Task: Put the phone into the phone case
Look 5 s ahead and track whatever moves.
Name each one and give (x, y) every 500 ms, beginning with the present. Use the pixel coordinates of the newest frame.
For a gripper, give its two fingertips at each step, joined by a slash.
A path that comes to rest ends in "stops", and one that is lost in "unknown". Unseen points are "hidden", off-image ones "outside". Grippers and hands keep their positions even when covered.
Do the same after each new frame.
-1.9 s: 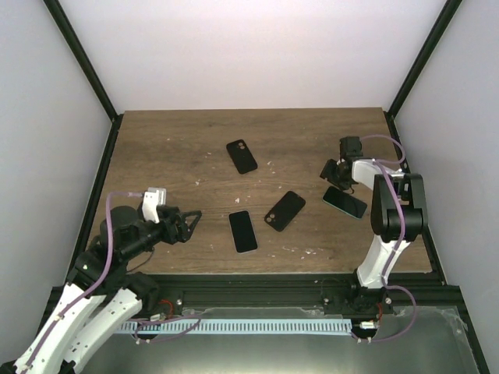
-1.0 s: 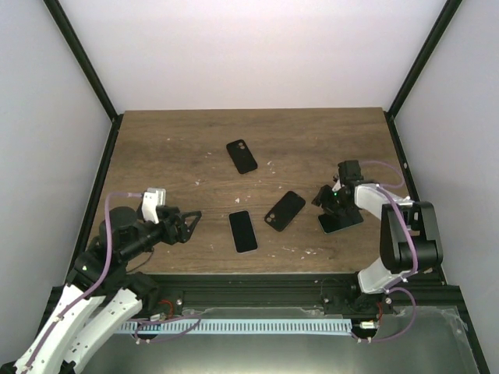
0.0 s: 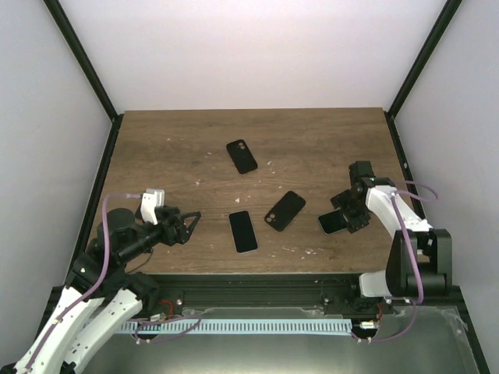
phone with teal rim: (340, 222) (340, 222) (340, 222) (340, 222) (339, 221) (338, 221) (336, 221) (336, 222) (332, 218) (325, 212) (317, 210)
black phone case: (285, 211) (285, 211) (285, 211) (285, 211) (285, 211) (285, 211) (285, 211) (285, 211) (288, 213) (292, 216) (294, 219)
robot's left gripper: (178, 209)/(200, 214) (178, 209)/(200, 214) (178, 209)/(200, 214) (178, 209)/(200, 214) (187, 209)/(208, 211) (223, 201)/(240, 200) (262, 203)/(278, 201) (267, 209)/(282, 206) (278, 223)/(291, 220) (280, 230)/(293, 226) (257, 206)/(272, 203)
robot's right gripper: (337, 208)/(349, 228) (340, 203)/(350, 226) (339, 205)/(348, 226) (338, 209)/(346, 229) (337, 210)/(346, 229) (334, 210)/(347, 228) (331, 212)/(346, 228) (330, 212)/(346, 228) (326, 206)/(343, 221) (319, 199)/(336, 211) (307, 205)/(326, 215)

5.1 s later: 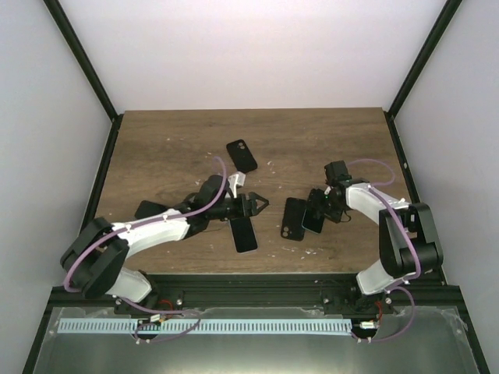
phone with teal rim: (316, 211) (300, 211) (294, 212) (295, 213) (296, 215) (296, 216) (296, 219) (297, 221) (297, 221) (296, 221) (290, 220)
robot's left gripper: (253, 205)/(268, 202) (241, 206)/(257, 203) (238, 206)/(255, 203) (238, 207)/(255, 205) (238, 208)/(255, 206) (239, 209)/(256, 206) (239, 209)/(256, 206) (242, 211)/(258, 208) (249, 210)/(263, 208) (266, 210)/(275, 208) (271, 214)/(279, 212)
robot's right gripper: (306, 207)/(325, 216) (287, 203)/(306, 211) (283, 207)/(303, 214) (284, 209)/(304, 216) (285, 211)/(305, 218) (287, 213)/(307, 220) (285, 216)/(305, 222) (284, 216)/(308, 222) (294, 213)/(316, 220) (300, 214)/(310, 218) (298, 215)/(303, 217)

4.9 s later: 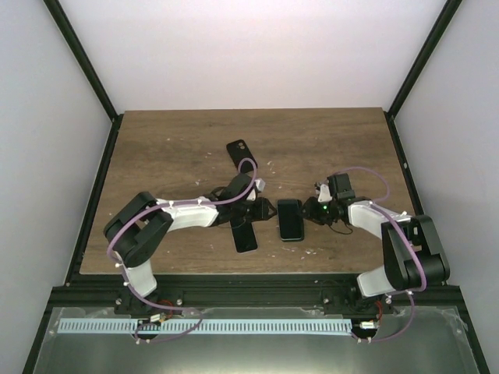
phone with teal rim: (290, 220) (289, 221) (290, 220) (289, 220) (288, 220) (287, 221) (286, 222) (285, 222) (285, 221) (282, 217) (277, 208)
black phone case: (291, 221) (289, 221) (290, 221) (289, 221) (288, 221) (287, 222) (286, 223) (285, 223) (285, 222) (282, 217) (277, 209)
robot's left gripper: (269, 213)/(276, 212) (277, 216)/(281, 215) (281, 214)/(282, 214) (280, 216)/(281, 215) (279, 217)/(280, 216) (277, 218)/(279, 217) (273, 221)/(278, 220) (275, 221)/(275, 221) (275, 221)/(275, 221) (269, 215)/(276, 213) (252, 195)/(262, 195)
robot's right gripper: (298, 213)/(303, 215) (296, 219)/(301, 221) (297, 219)/(300, 221) (297, 220)/(300, 222) (294, 218)/(299, 221) (293, 218)/(300, 223) (290, 218)/(298, 224) (289, 218)/(296, 225) (290, 220)/(293, 224) (287, 218)/(288, 219) (287, 208)/(287, 208)

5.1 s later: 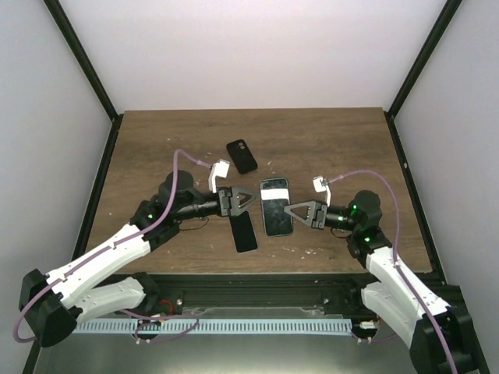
phone with teal rim: (276, 206) (270, 202) (268, 200) (268, 196) (270, 185) (270, 182) (268, 188) (261, 209) (259, 212) (256, 210) (254, 212)
black phone case: (276, 207) (270, 203) (268, 200) (268, 197) (270, 186) (270, 183) (268, 188) (261, 209) (259, 212) (256, 210) (254, 212)
robot's left gripper: (252, 196)/(261, 196) (256, 203)/(260, 204) (260, 203)/(260, 203) (256, 203)/(259, 204) (257, 209)/(259, 210) (259, 211)/(260, 211) (256, 212)/(259, 211) (243, 195)/(248, 196) (244, 191)/(244, 191) (243, 192)/(247, 193) (247, 198)/(247, 198)
robot's right gripper: (285, 209)/(285, 209) (279, 203)/(279, 202) (278, 201)/(278, 201) (278, 199)/(278, 198) (280, 187)/(280, 187) (279, 186)/(279, 185) (278, 189)/(278, 188) (271, 208)/(271, 207) (268, 212)/(268, 211) (266, 210)/(266, 209) (264, 205)/(263, 202)

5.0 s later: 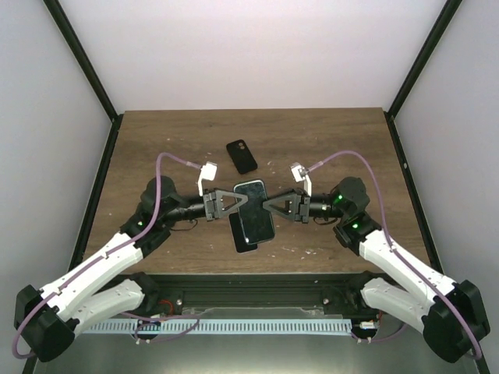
phone with teal rim: (254, 212) (253, 219) (252, 218) (252, 213) (252, 210) (253, 208) (253, 207) (258, 199) (266, 206) (270, 216) (272, 220)
black phone case: (254, 212) (253, 219) (252, 218) (252, 213) (252, 210) (253, 208) (253, 207) (258, 199) (266, 206) (270, 216) (272, 220)
robot's left gripper: (247, 198)/(247, 198) (248, 205)/(248, 206) (247, 201)/(248, 202) (247, 197)/(247, 197) (247, 196)/(248, 196) (240, 197)/(248, 197) (245, 199)/(247, 199) (227, 197)/(244, 198) (199, 195)/(222, 199) stops
robot's right gripper: (264, 204)/(263, 201) (262, 193)/(262, 192) (261, 191)/(261, 189) (262, 211)/(262, 208) (262, 213)/(262, 212) (263, 211)/(263, 211) (262, 210)/(262, 209) (265, 202)/(266, 202) (273, 210)/(275, 210) (276, 220)/(278, 220) (276, 219)/(279, 220)

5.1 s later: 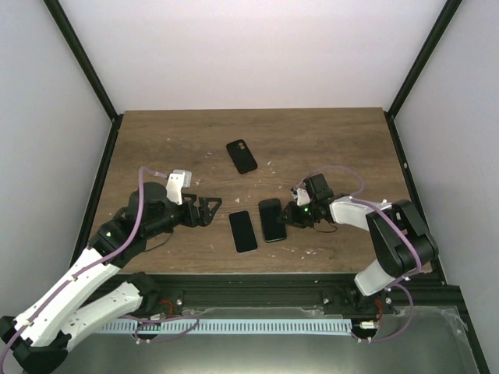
robot's left gripper: (197, 197)/(221, 201) (198, 198)/(221, 202) (197, 201)/(221, 203) (197, 201)/(222, 202) (197, 203)/(221, 202) (199, 205)/(223, 203) (199, 205)/(223, 203) (199, 205)/(223, 203) (190, 205)/(215, 199) (161, 213)/(183, 195) (165, 211)/(187, 195)
robot's right gripper: (279, 220)/(284, 221) (282, 210)/(284, 211) (274, 209)/(274, 209) (275, 214)/(275, 214) (274, 207)/(276, 207) (270, 226)/(270, 226) (270, 239)/(270, 239) (270, 236)/(271, 236) (256, 201)/(275, 201) (255, 192)/(280, 191) (259, 171)/(268, 170)

